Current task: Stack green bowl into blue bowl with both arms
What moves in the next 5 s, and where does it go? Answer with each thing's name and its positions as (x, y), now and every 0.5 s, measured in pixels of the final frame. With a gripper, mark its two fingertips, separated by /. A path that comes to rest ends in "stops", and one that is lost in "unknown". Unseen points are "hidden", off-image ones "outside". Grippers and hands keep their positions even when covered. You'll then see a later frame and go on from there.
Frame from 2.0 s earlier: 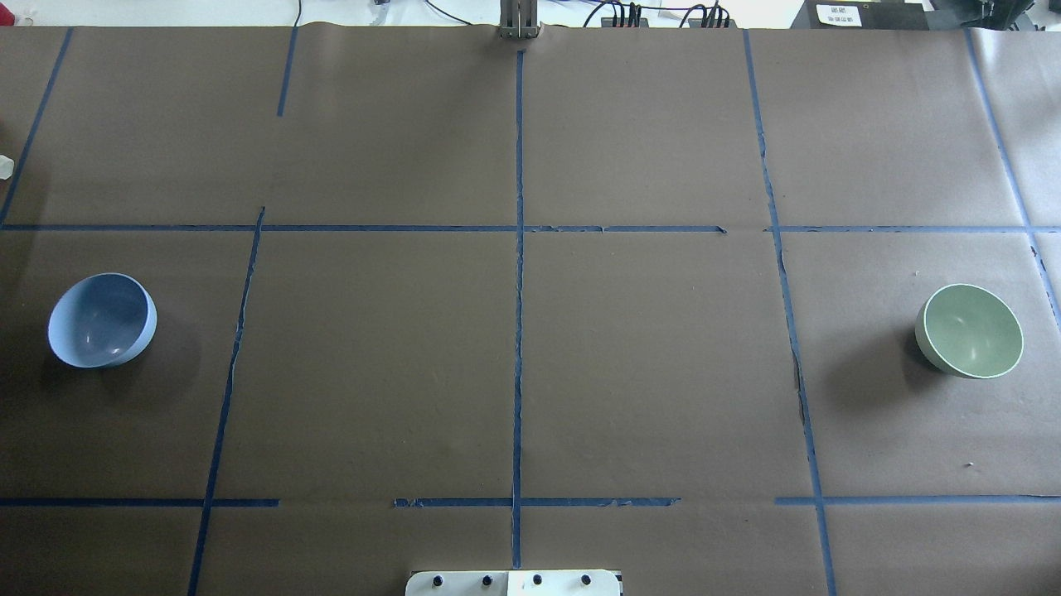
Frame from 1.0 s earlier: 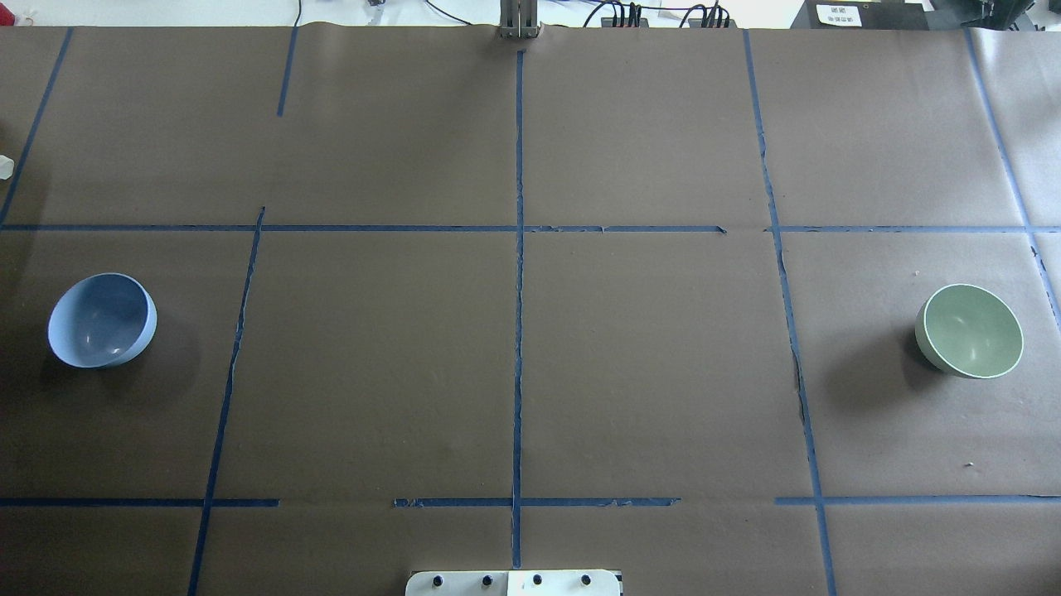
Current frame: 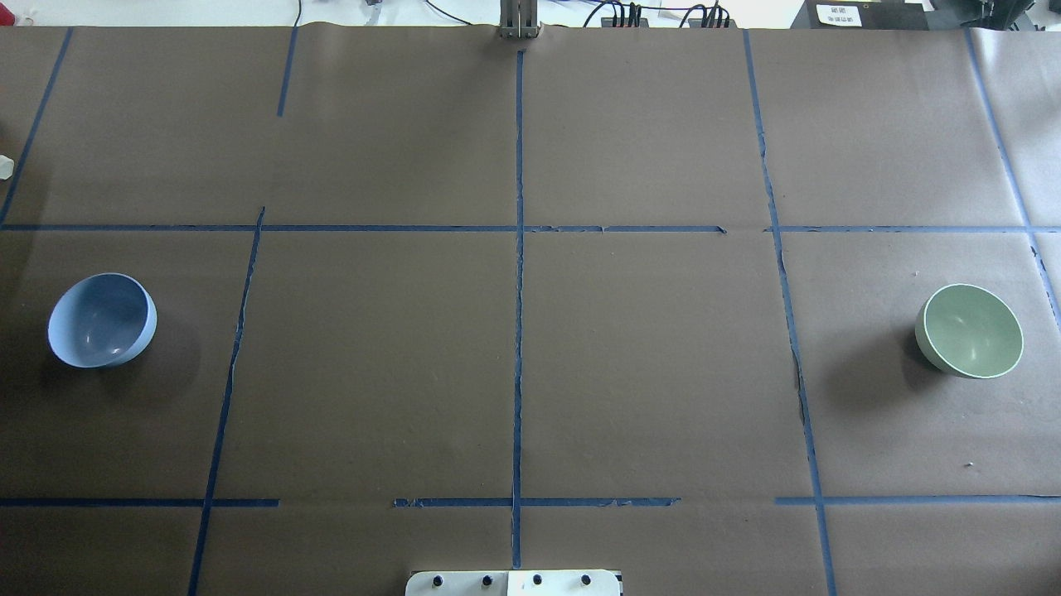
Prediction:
blue bowl: (103, 321) (103, 321) (103, 321) (103, 321) (103, 321) (114, 316) (241, 297) (376, 277) (494, 263) (507, 283) (521, 304)
robot's left gripper: outside outside outside (14, 312)/(74, 301) (42, 327)/(96, 319) (76, 326)/(84, 325) (123, 289)/(126, 288) (316, 264)/(319, 262) (453, 291)/(456, 290) (479, 319)/(483, 318) (437, 312)/(478, 293)

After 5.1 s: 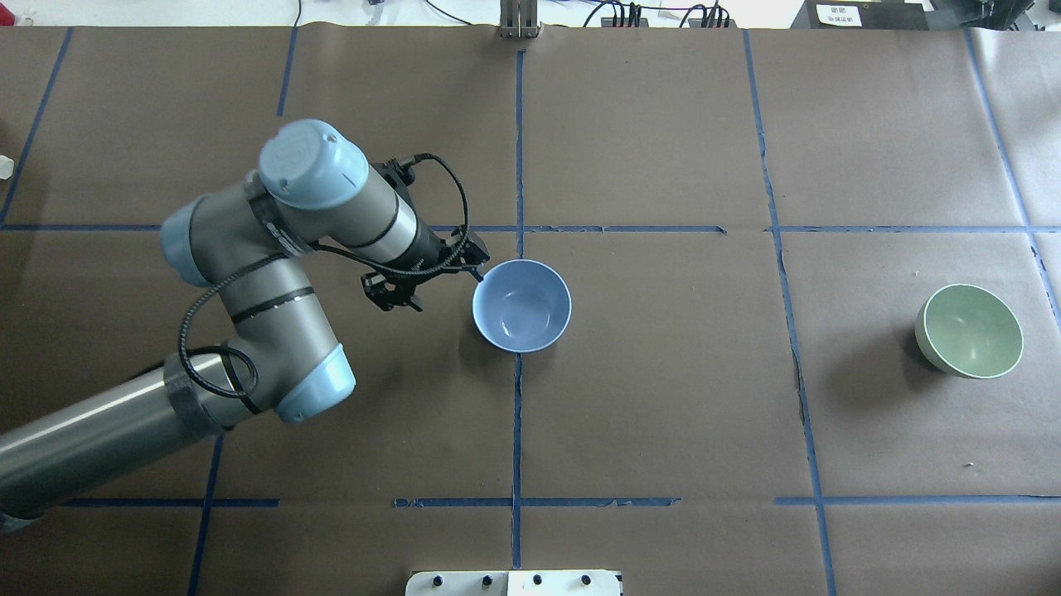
green bowl: (970, 331) (970, 331) (970, 331) (970, 331) (970, 331) (969, 330) (954, 318) (859, 220) (669, 181) (557, 227) (523, 268)
robot's left gripper: (427, 305)/(474, 282) (347, 246)/(409, 212) (276, 234)/(345, 206) (258, 232)/(327, 206) (257, 232)/(326, 206) (252, 235)/(321, 208) (246, 236)/(315, 210) (214, 239)/(284, 216) (165, 241)/(236, 233) (93, 227)/(166, 227) (5, 199)/(81, 208)
robot's right gripper: outside outside (1059, 289)/outside (1009, 315)/(1059, 320) (980, 325)/(1030, 329) (981, 331)/(1005, 333) (972, 314)/(974, 314) (853, 210)/(855, 211) (687, 193)/(689, 194) (585, 245)/(587, 245) (556, 291)/(558, 292)

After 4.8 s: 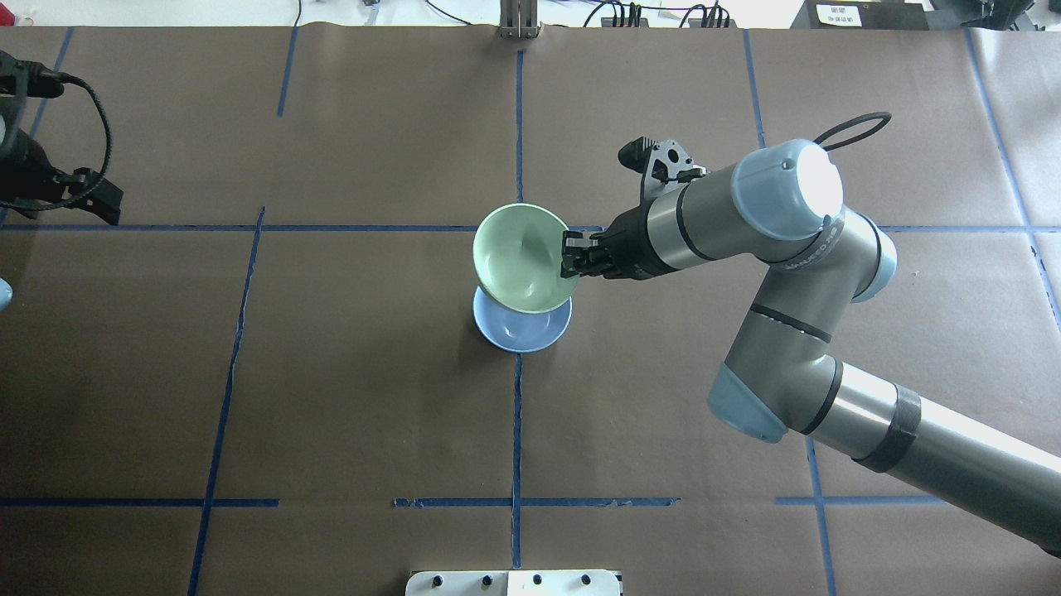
green bowl: (526, 258) (520, 280) (521, 293) (522, 301) stops
robot's left gripper: (29, 207)/(104, 215) outside/(71, 207) outside/(66, 207) outside/(29, 203) outside outside outside outside stops
robot's right gripper: (560, 276)/(562, 277) (557, 296)/(561, 296) (553, 280)/(587, 287) (596, 233)/(655, 245) (701, 220)/(765, 214) (866, 217)/(925, 203) (1009, 237)/outside outside outside stops

